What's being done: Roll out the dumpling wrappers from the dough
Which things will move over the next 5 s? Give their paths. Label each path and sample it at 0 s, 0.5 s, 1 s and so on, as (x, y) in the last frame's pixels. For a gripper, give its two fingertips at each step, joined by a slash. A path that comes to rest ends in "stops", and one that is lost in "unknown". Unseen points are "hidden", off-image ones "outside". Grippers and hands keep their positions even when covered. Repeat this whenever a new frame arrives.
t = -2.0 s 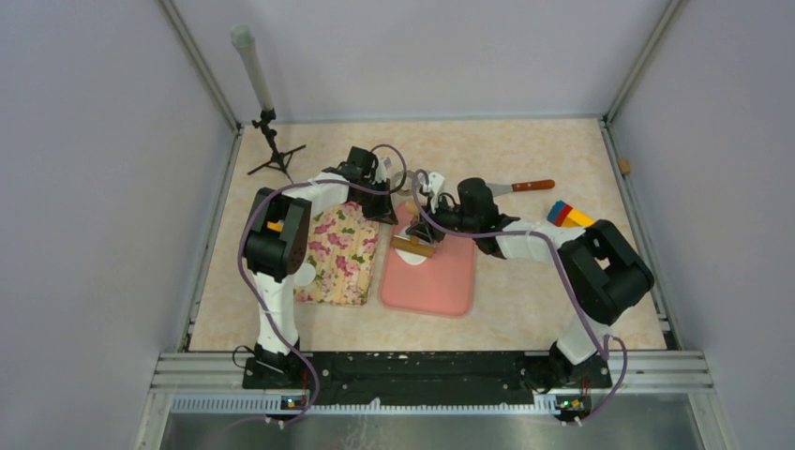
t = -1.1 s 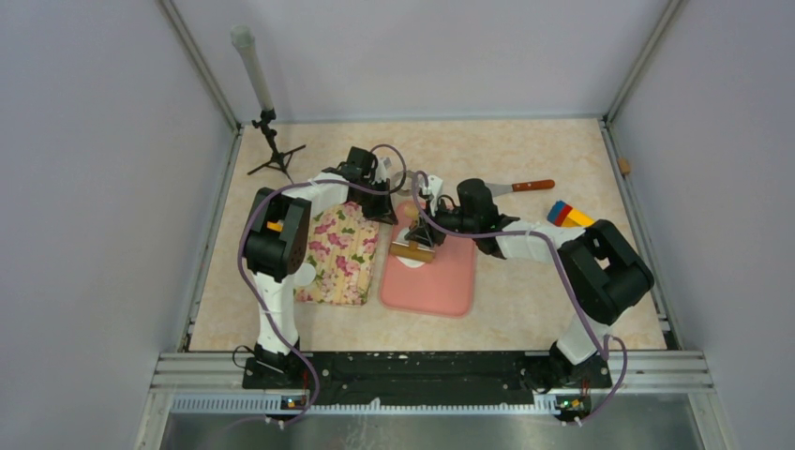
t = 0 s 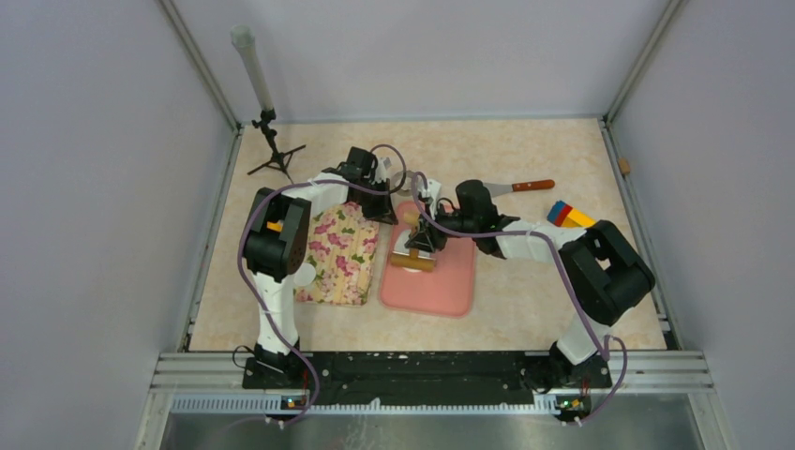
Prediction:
wooden dough roller: (412, 245) (415, 258) (423, 251) (426, 224) (426, 212) (422, 206) (415, 227) (413, 233) (411, 236) (410, 241) (410, 249)
robot's right gripper: (407, 246)/(409, 240) (408, 258)/(410, 252) (416, 249)/(419, 244) (420, 213)/(425, 209) (423, 214)/(429, 210) (413, 197)/(419, 193) (409, 222)/(415, 219) (408, 229)/(413, 225) (406, 236)/(410, 230) (404, 242)/(408, 235) (404, 249)/(407, 243)

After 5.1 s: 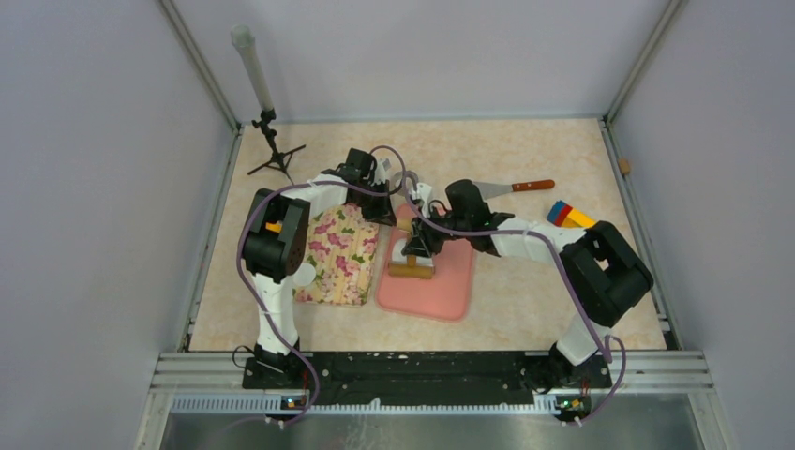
wooden dough roller: (410, 251) (416, 257) (418, 242) (412, 236) (411, 241) (412, 245) (412, 250) (416, 259) (420, 261) (415, 231) (412, 229)
robot's right gripper: (404, 253)/(407, 247) (411, 265)/(413, 259) (408, 229)/(413, 224) (406, 234)/(411, 229) (406, 241)/(410, 235) (406, 249)/(409, 242) (407, 253)/(410, 247) (411, 265)/(413, 259) (412, 265)/(415, 259) (407, 224)/(412, 220) (407, 222)/(412, 217)

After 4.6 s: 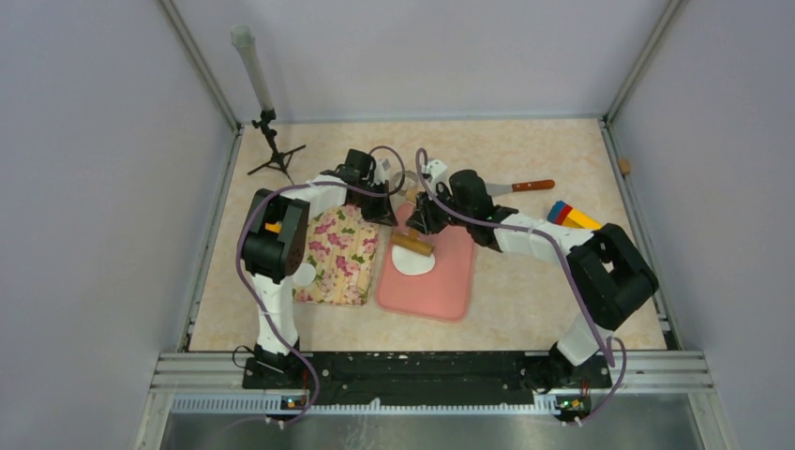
wooden dough roller: (414, 227) (411, 229) (410, 231) (408, 234) (405, 258) (416, 264) (413, 247) (408, 234) (409, 240) (408, 244) (406, 252)
robot's right gripper: (407, 221)/(413, 217) (407, 225)/(413, 219) (403, 232)/(407, 225) (401, 237)/(405, 230) (399, 256)/(402, 249) (405, 272)/(407, 265) (404, 230)/(408, 225) (399, 234)/(403, 228) (400, 242)/(404, 234) (399, 246)/(403, 238) (399, 256)/(401, 248)

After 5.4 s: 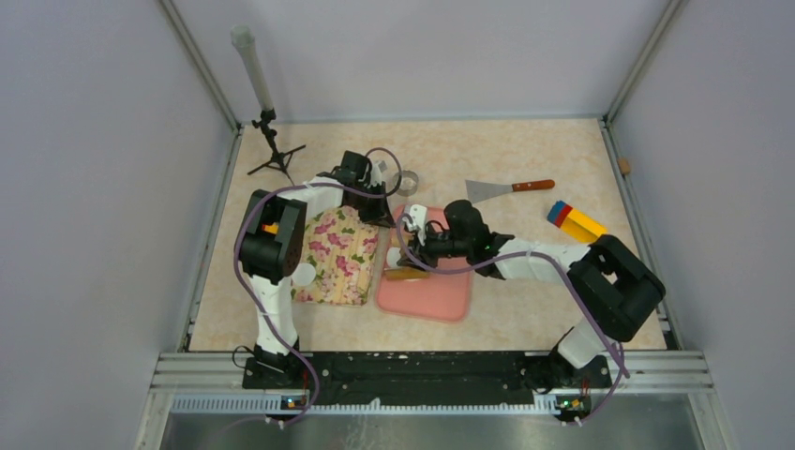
wooden dough roller: (405, 260) (415, 266) (408, 227) (403, 237) (402, 243) (402, 247) (402, 250) stops
robot's right gripper: (399, 262)/(401, 254) (407, 266)/(409, 258) (400, 224)/(404, 219) (394, 242)/(397, 236) (395, 247)/(397, 239) (395, 251)/(397, 243) (396, 254)/(398, 247) stops

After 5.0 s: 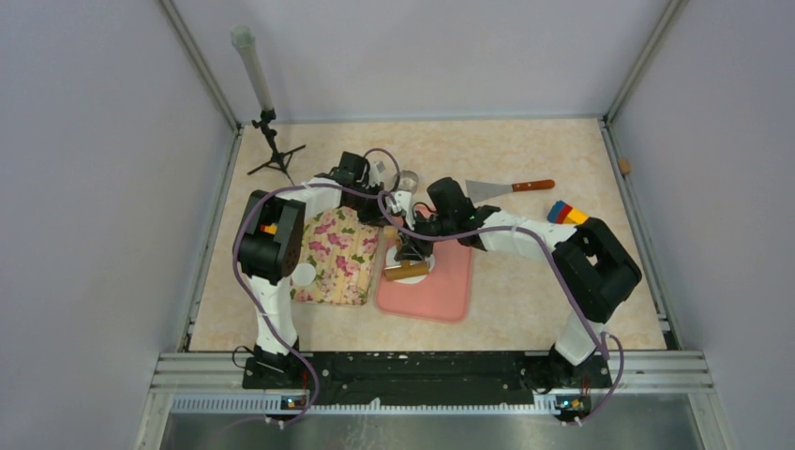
wooden dough roller: (404, 255) (404, 257) (405, 261) (406, 263) (407, 265) (407, 267) (409, 269) (410, 271) (411, 273) (416, 276) (422, 278)
robot's right gripper: (397, 260)/(398, 252) (398, 261)/(399, 254) (399, 265)/(400, 258) (400, 268)/(401, 261) (401, 269)/(401, 262) (402, 271)/(402, 264) (403, 273)/(403, 266) (405, 276)/(405, 269) (406, 278)/(406, 271) (407, 281)/(407, 274) (414, 288)/(413, 281)

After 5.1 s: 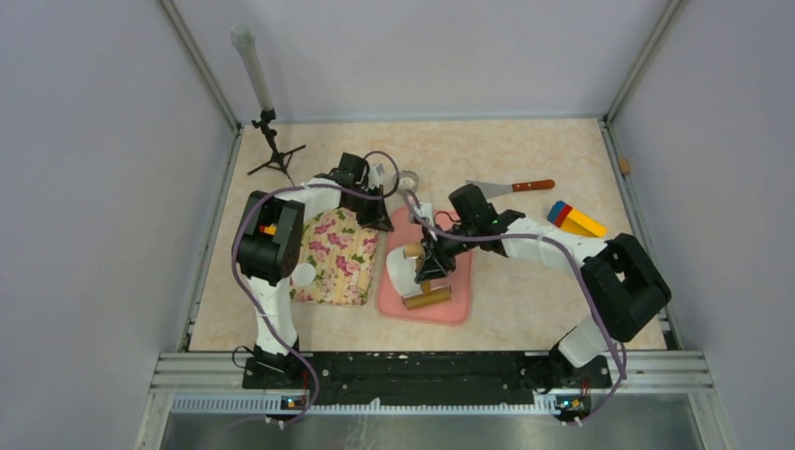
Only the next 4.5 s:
wooden dough roller: (424, 278) (411, 236) (415, 257) (419, 265) (426, 230) (435, 231) (435, 237) (432, 251) (430, 263) (432, 247)
white dough: (410, 272) (410, 272) (411, 268) (414, 266) (419, 261) stops
robot's left gripper: (392, 229)/(392, 229) (391, 229)/(391, 229) (395, 225)/(395, 225) (400, 222)/(400, 222) (405, 216)/(405, 216) (411, 215)/(411, 215) (411, 215)/(411, 215) (413, 215)/(413, 215) (413, 215)/(413, 215) (410, 213)/(422, 212)
robot's right gripper: (415, 278)/(415, 271) (406, 237)/(409, 231) (409, 255)/(412, 250) (410, 269)/(413, 264) (418, 229)/(421, 224) (430, 229)/(435, 225) (429, 232)/(433, 227) (427, 247)/(431, 244) (422, 264)/(425, 260) (433, 227)/(437, 222)

